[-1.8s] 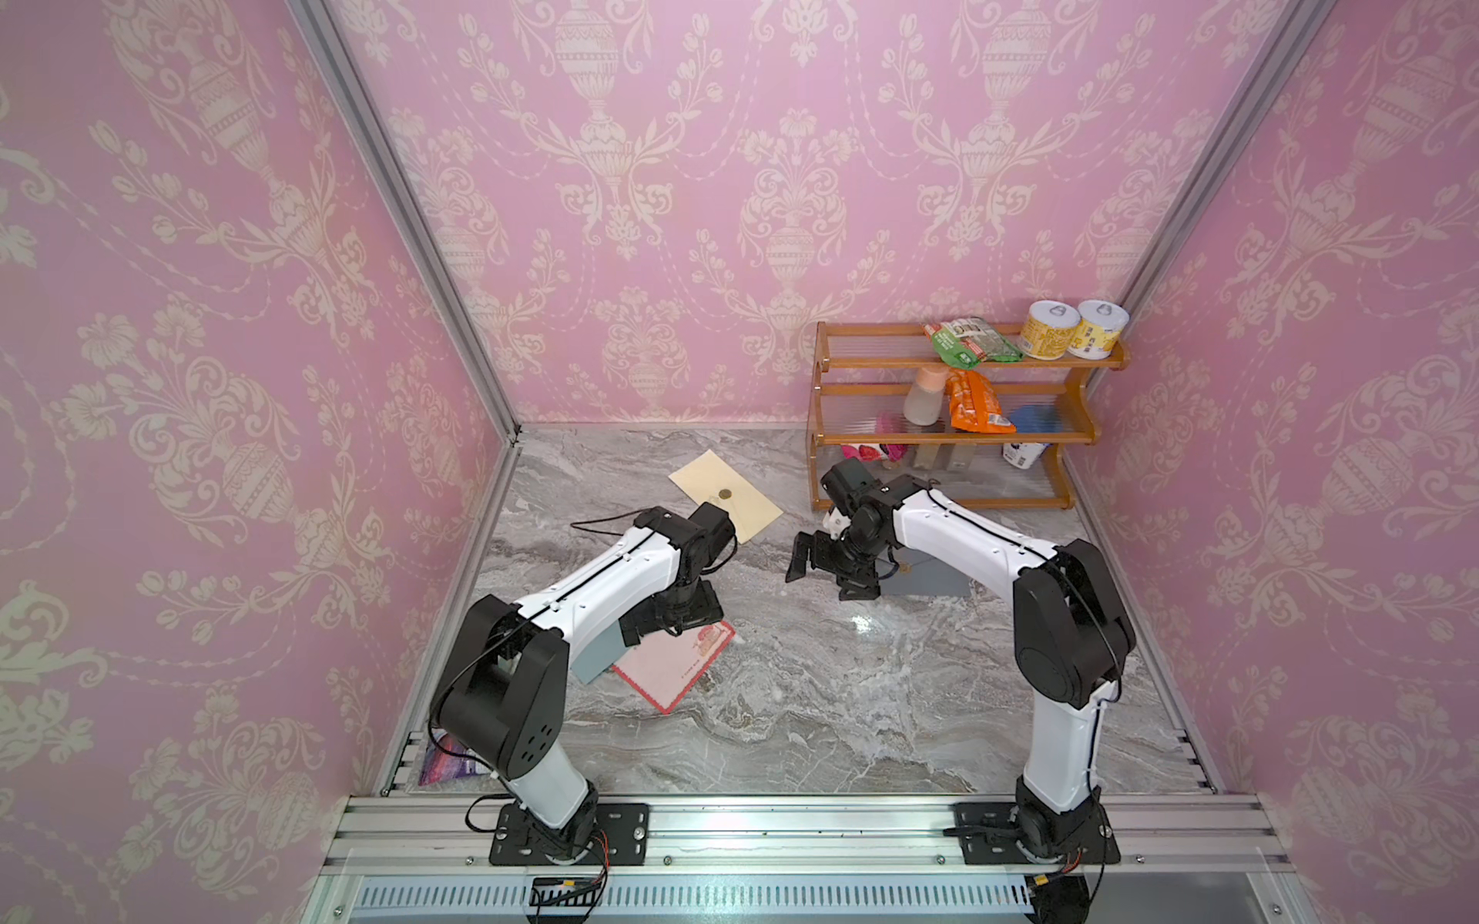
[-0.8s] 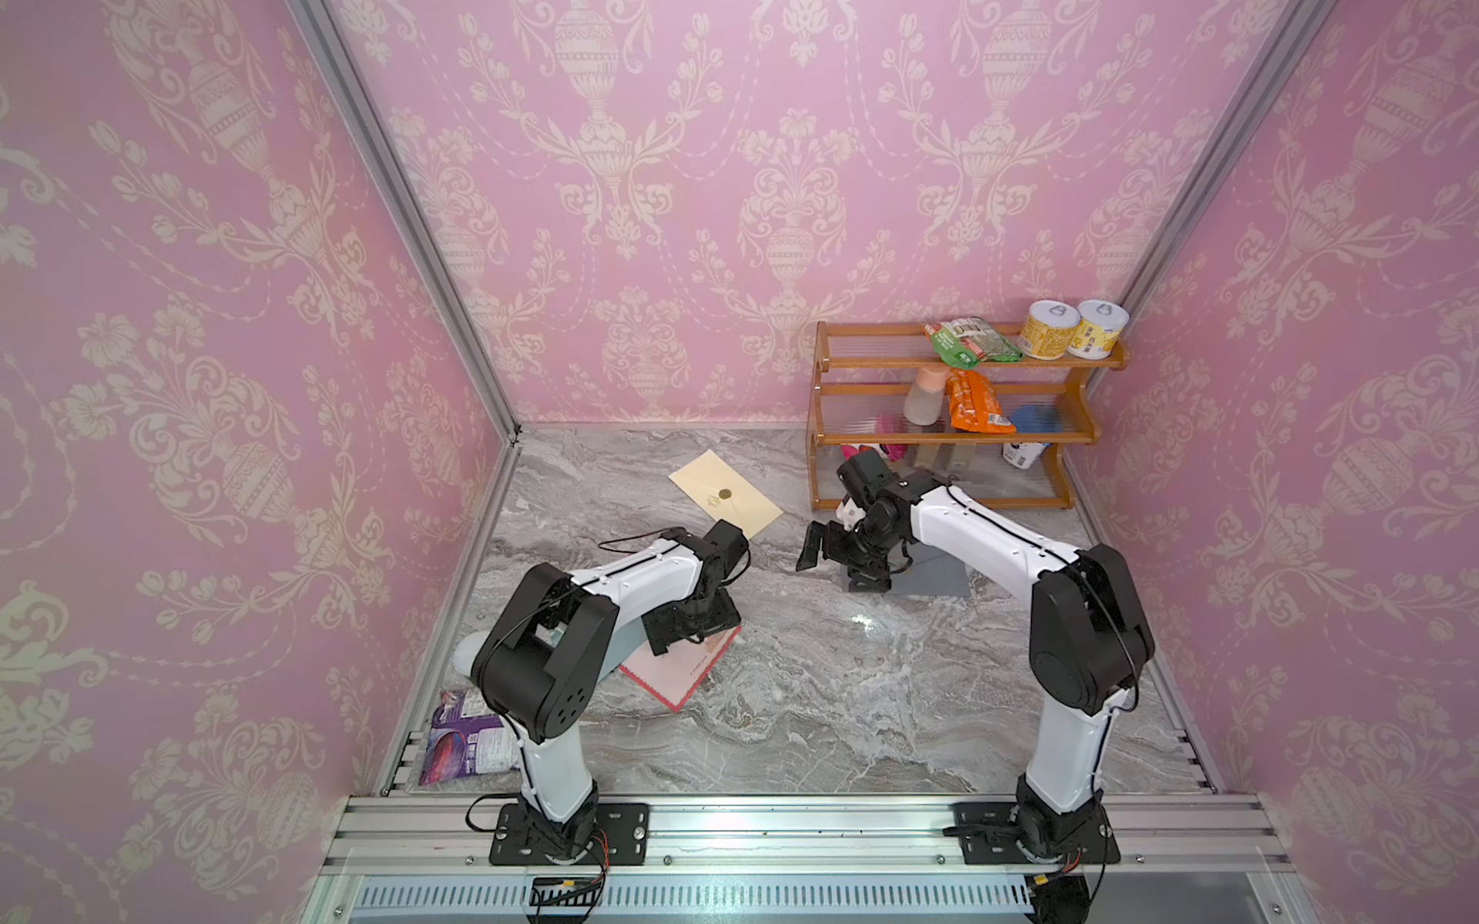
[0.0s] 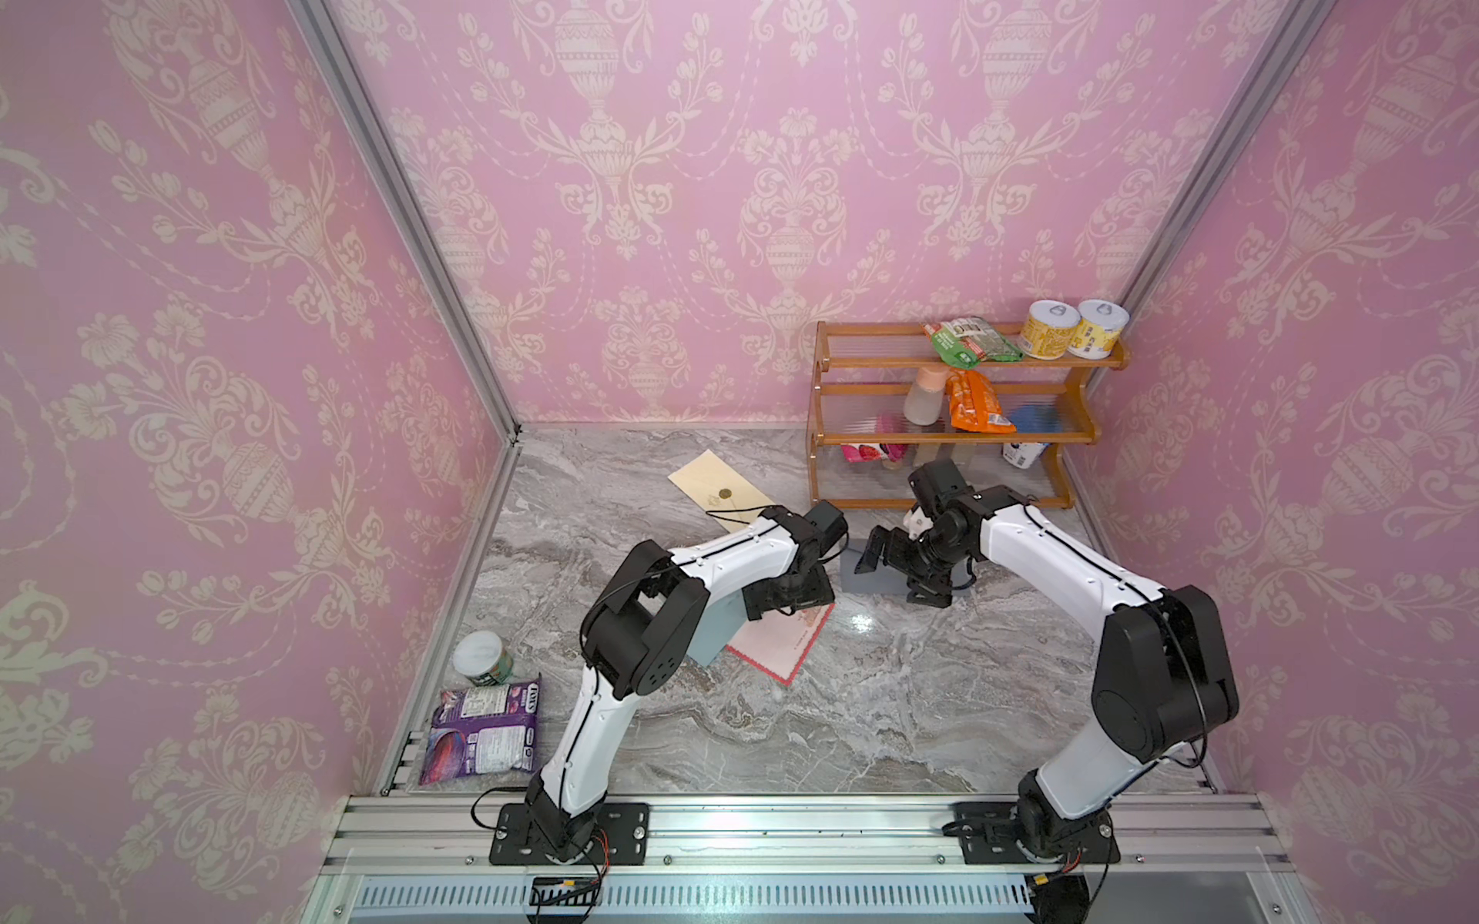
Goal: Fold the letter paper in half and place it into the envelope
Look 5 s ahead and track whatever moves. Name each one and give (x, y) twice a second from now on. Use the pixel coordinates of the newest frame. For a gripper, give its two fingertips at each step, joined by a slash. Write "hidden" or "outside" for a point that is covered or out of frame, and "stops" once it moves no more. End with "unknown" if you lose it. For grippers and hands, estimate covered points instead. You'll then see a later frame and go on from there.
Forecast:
red-bordered letter paper: (749, 624) (756, 619) (756, 619) (756, 619) (755, 610) (753, 598) (753, 598) (753, 594) (755, 596) (773, 613) (790, 627)
light blue envelope: (719, 610) (726, 603) (726, 603) (726, 603) (730, 600) (731, 592) (716, 575) (661, 566) (648, 588) (633, 610) (626, 614)
robot's left gripper: (760, 615)/(812, 603) (744, 577)/(802, 575) (660, 592)/(717, 579) (677, 595)/(730, 584) (696, 583)/(711, 580) (703, 580)/(703, 580) (687, 548)/(688, 548) (635, 539)/(636, 539) (616, 552)/(616, 551) (601, 593)/(602, 593) (573, 587)/(635, 574)
robot's right gripper: (857, 571)/(907, 598) (849, 579)/(900, 604) (829, 577)/(879, 600) (826, 572)/(876, 596) (809, 583)/(859, 604) (776, 591)/(825, 610) (765, 576)/(812, 596) (752, 578)/(799, 598) (752, 584)/(799, 599) (770, 611)/(818, 620) (818, 606)/(873, 609)

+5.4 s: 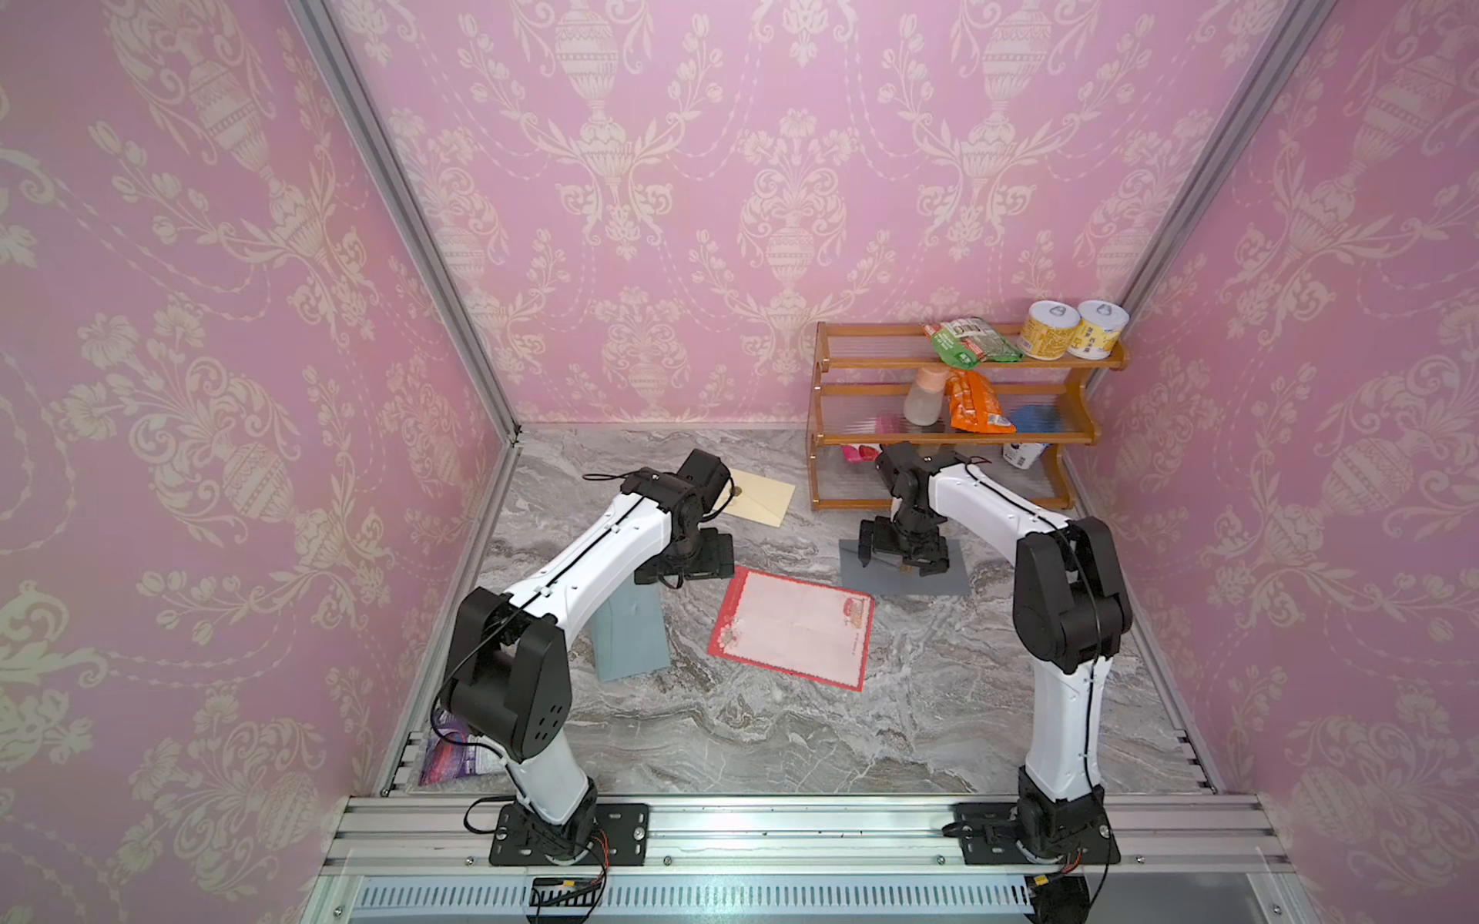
robot's left gripper: (658, 578)/(718, 572) (727, 594)/(785, 596) (736, 591)/(793, 593) (774, 567)/(828, 566) (880, 542)/(880, 542) (898, 573)/(898, 572) (892, 574)/(892, 574) stops
robot's right gripper: (865, 564)/(920, 573) (875, 562)/(929, 569) (905, 554)/(945, 558) (935, 556)/(936, 556) (924, 552)/(925, 553) (930, 553)/(931, 553) (930, 548)/(930, 549) (923, 560)/(924, 561) (920, 545)/(920, 546) (946, 560)/(947, 560) (934, 563)/(935, 563)

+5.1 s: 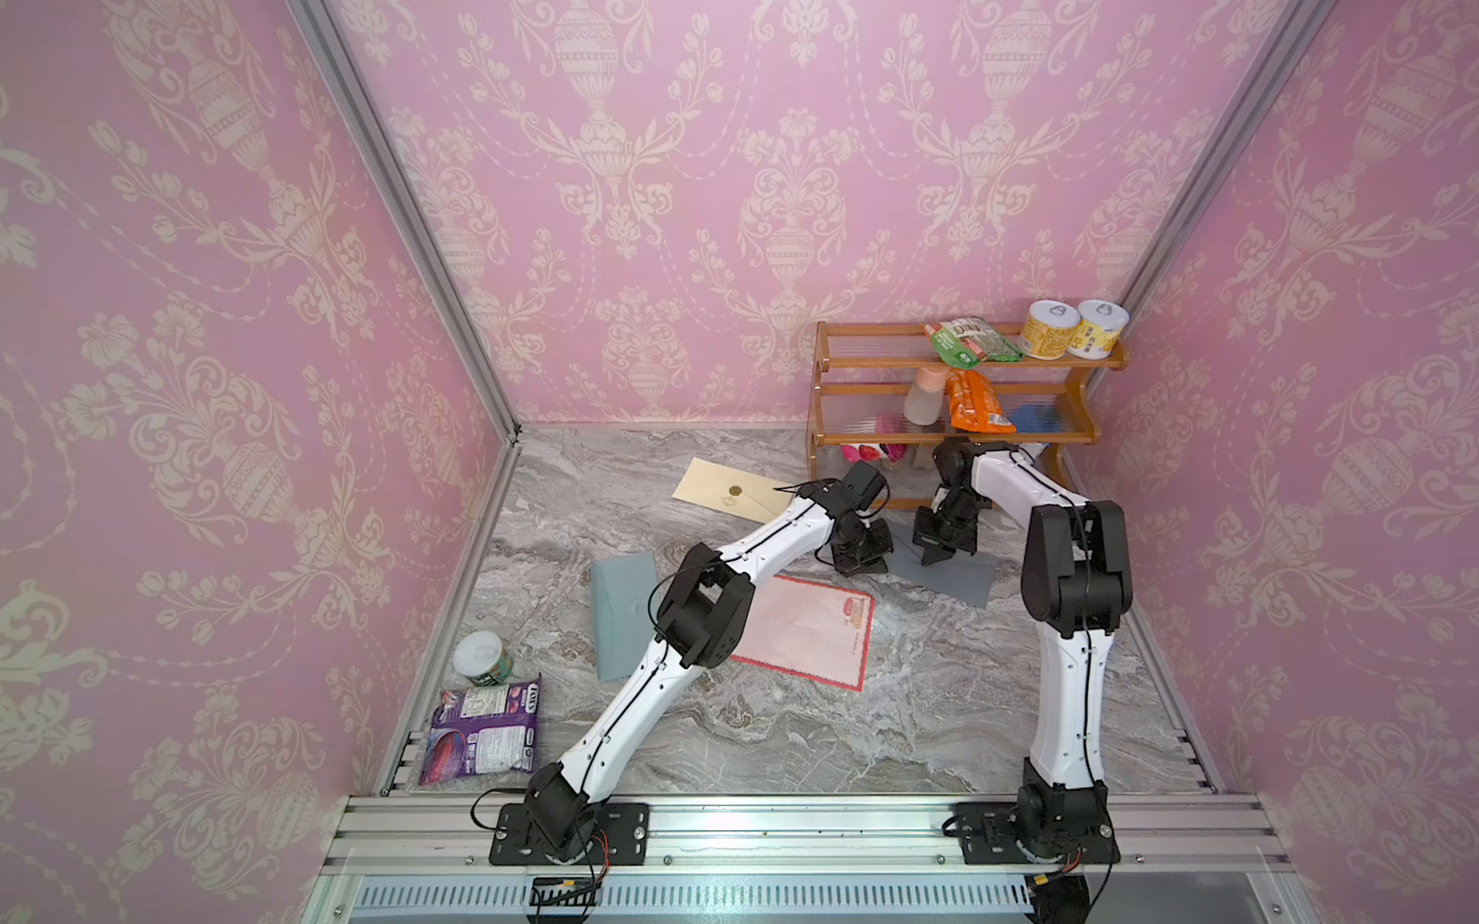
red-bordered letter paper: (793, 628) (793, 628) (793, 628) (793, 628) (793, 628) (793, 628) (786, 627) (786, 626) (806, 626) (835, 628) (838, 628)
robot's left gripper: (883, 569)/(883, 569) (883, 569)/(883, 569) (880, 567)/(881, 567) (842, 547)/(843, 547) (757, 619)/(758, 619) (743, 632)/(743, 632) (742, 643)/(742, 643) (755, 640)/(756, 640) (781, 598)/(781, 598) (773, 612)/(774, 612) (783, 617)/(783, 617)
robot's right gripper: (924, 563)/(925, 564) (932, 566)/(933, 566) (957, 567)/(958, 568) (902, 557)/(957, 574) (843, 591)/(888, 617) (834, 595)/(877, 622) (822, 586)/(858, 614) (812, 603)/(835, 622) (854, 627)/(855, 627) (885, 626)/(885, 626) (885, 626)/(886, 626)

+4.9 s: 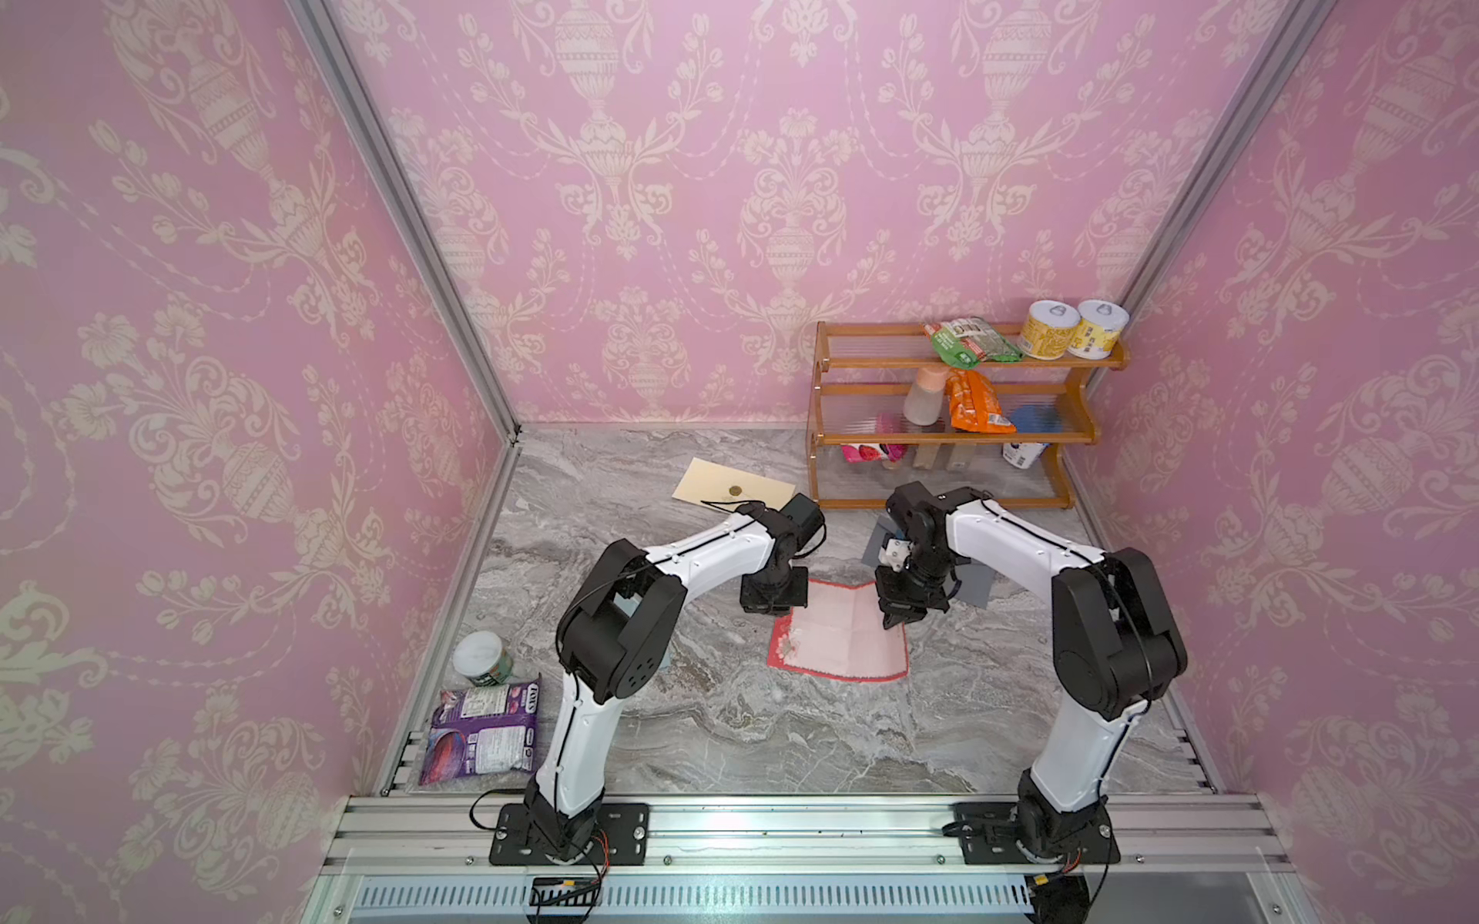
red-bordered letter paper: (839, 628) (834, 627) (821, 622) (816, 618) (816, 621) (816, 621) (816, 621) (821, 617) (821, 577) (812, 517) (805, 501)
robot's left gripper: (781, 614)/(781, 614) (784, 619)/(784, 619) (789, 612)/(790, 612) (755, 573)/(755, 573) (793, 584)/(793, 584) (792, 592)/(793, 592) (788, 595)/(789, 595) (798, 595)/(798, 595) (764, 564)/(811, 556) (749, 540)/(797, 509) (767, 546)/(796, 503)
robot's right gripper: (886, 626)/(886, 627) (870, 617)/(885, 620) (828, 593)/(857, 610) (809, 584)/(837, 608) (828, 578)/(869, 606) (829, 584)/(868, 614) (817, 573)/(850, 606) (823, 586)/(838, 608) (837, 576)/(837, 577) (828, 493)/(829, 493) (807, 482)/(807, 482)

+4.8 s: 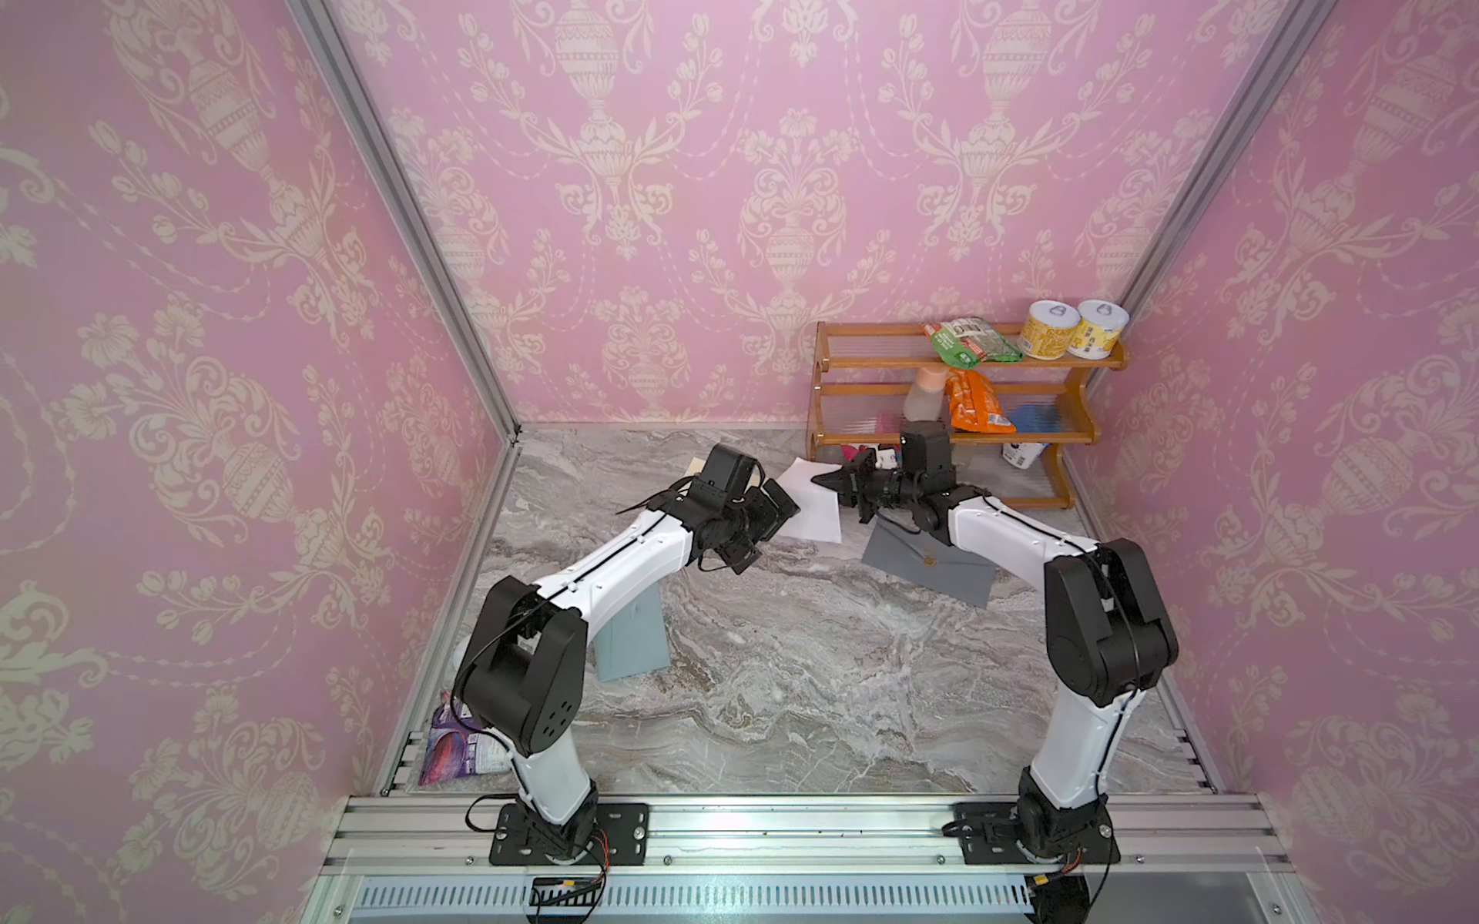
red-bordered letter paper: (806, 501) (801, 501) (796, 492) (806, 497) (810, 506) (812, 515) (806, 514) (804, 520) (804, 523) (814, 534) (820, 538)
robot's left gripper: (761, 551)/(797, 509) (766, 539)/(794, 492) (770, 521)/(794, 478) (777, 514)/(801, 470) (765, 528)/(797, 484) (775, 536)/(805, 492) (783, 526)/(801, 493) (788, 511)/(788, 511) (787, 510)/(788, 510) (804, 517)/(805, 516) (810, 524)/(811, 524)
robot's right gripper: (813, 479)/(813, 480) (811, 485)/(811, 485) (811, 466)/(811, 467) (809, 474)/(809, 475) (830, 482)/(830, 483) (811, 493)/(811, 494) (799, 504)/(798, 508) (804, 496)/(807, 548) (810, 508)/(816, 561) (824, 504)/(824, 554) (812, 530)/(814, 549)

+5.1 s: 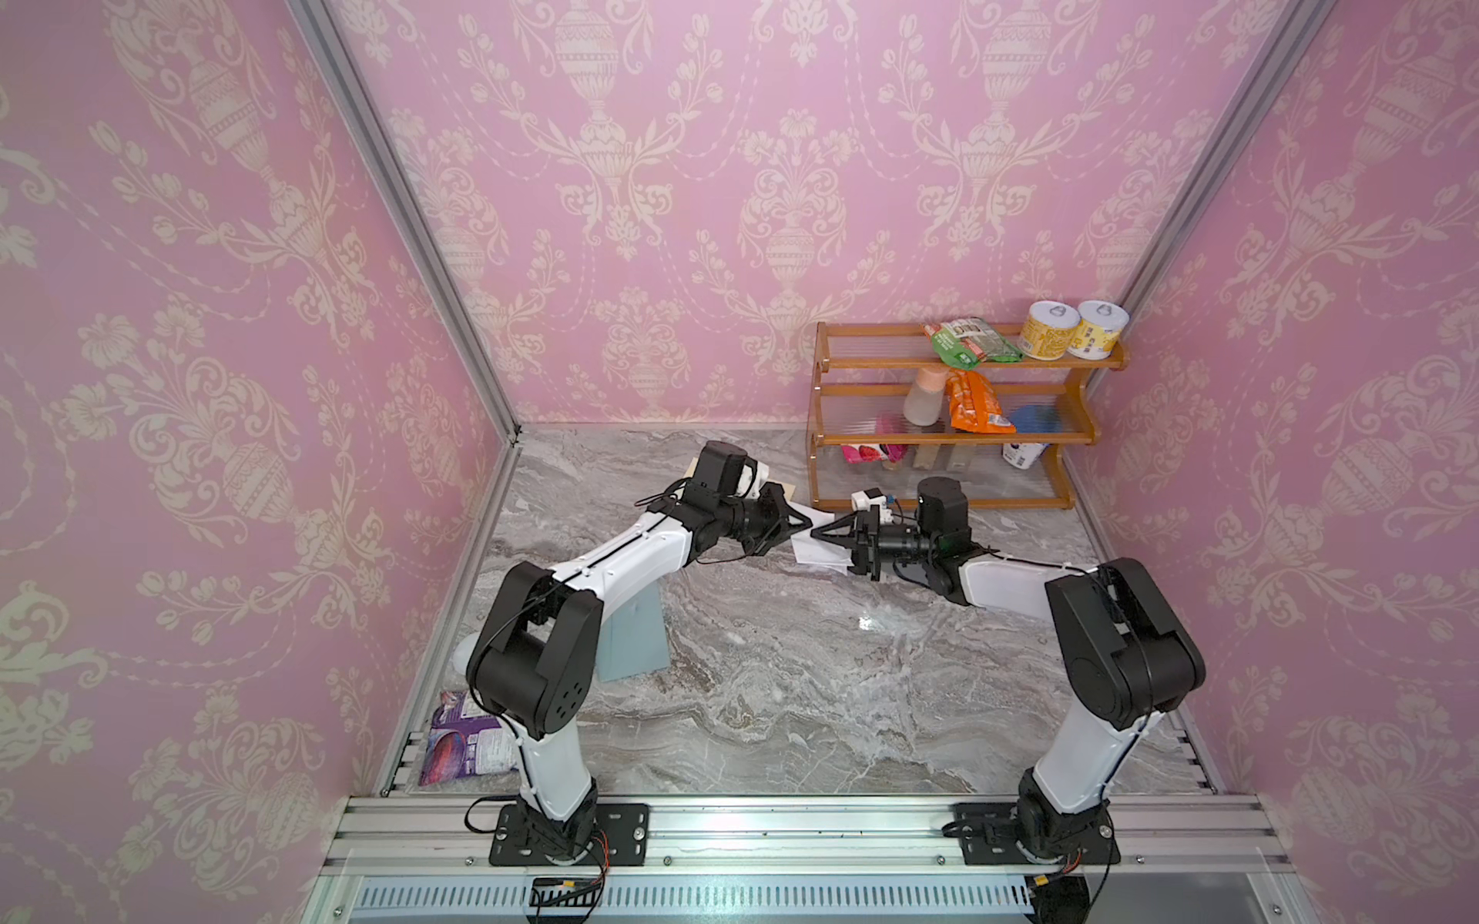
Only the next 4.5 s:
red-bordered letter paper: (820, 538) (818, 551) (816, 562) (815, 563) (814, 562) (815, 563) (816, 564) (807, 553) (798, 542) (781, 543)
light blue envelope: (629, 614) (629, 614) (629, 614) (629, 614) (628, 615) (625, 617) (622, 619) (676, 599) (730, 579) (772, 582)
robot's left gripper: (811, 524)/(811, 523) (791, 547)/(813, 531) (669, 568)/(725, 549) (572, 613)/(632, 593) (572, 632)/(616, 612) (586, 628)/(610, 615) (597, 630)/(597, 630) (639, 586)/(640, 585) (716, 557)/(717, 557) (756, 558)/(757, 558)
robot's right gripper: (811, 533)/(813, 548) (811, 544)/(811, 545) (814, 559)/(814, 560) (815, 560)/(815, 560) (813, 555)/(813, 556) (812, 553)/(812, 553) (813, 560)/(813, 560) (814, 546)/(814, 546) (795, 531)/(795, 531) (779, 535)/(779, 535)

